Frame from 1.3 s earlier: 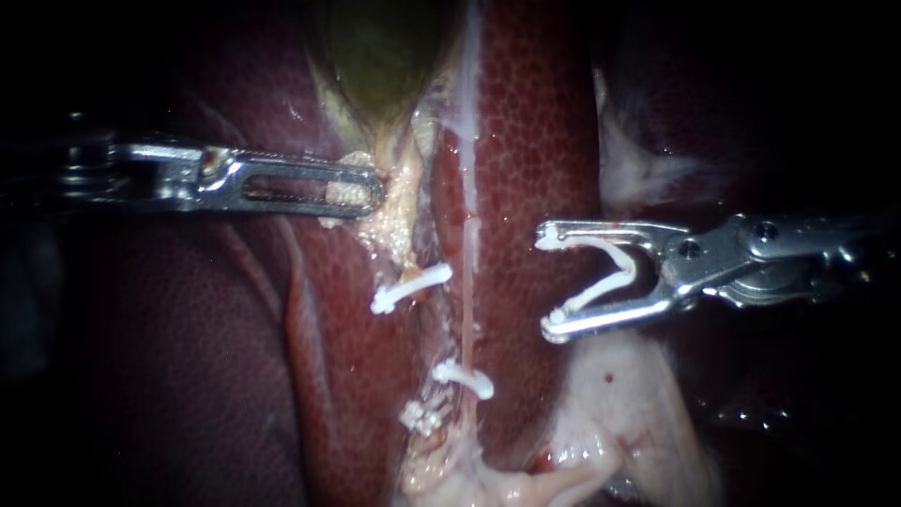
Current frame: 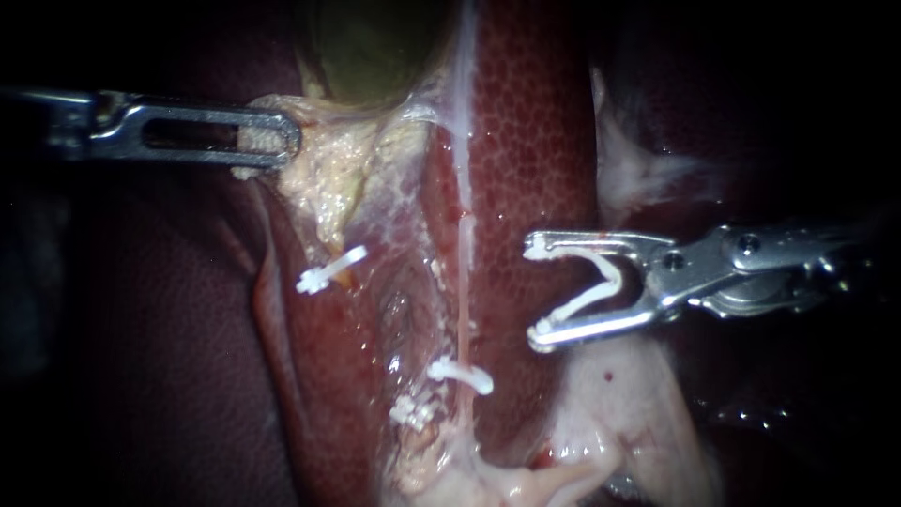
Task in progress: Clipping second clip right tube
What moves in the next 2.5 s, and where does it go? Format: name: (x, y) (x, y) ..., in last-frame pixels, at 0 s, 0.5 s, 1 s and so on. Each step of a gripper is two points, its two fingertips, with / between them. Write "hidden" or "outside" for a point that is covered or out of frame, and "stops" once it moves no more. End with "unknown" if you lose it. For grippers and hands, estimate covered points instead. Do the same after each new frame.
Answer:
white surgical clip: (579, 284) (530, 316) (481, 348) (471, 349) (461, 351) (453, 352)
right gripper: (527, 239)/(531, 344) (481, 279)/(486, 368) (436, 318)/(442, 392) (429, 328)/(431, 381) (421, 337)/(421, 370) (415, 345)/(412, 362)

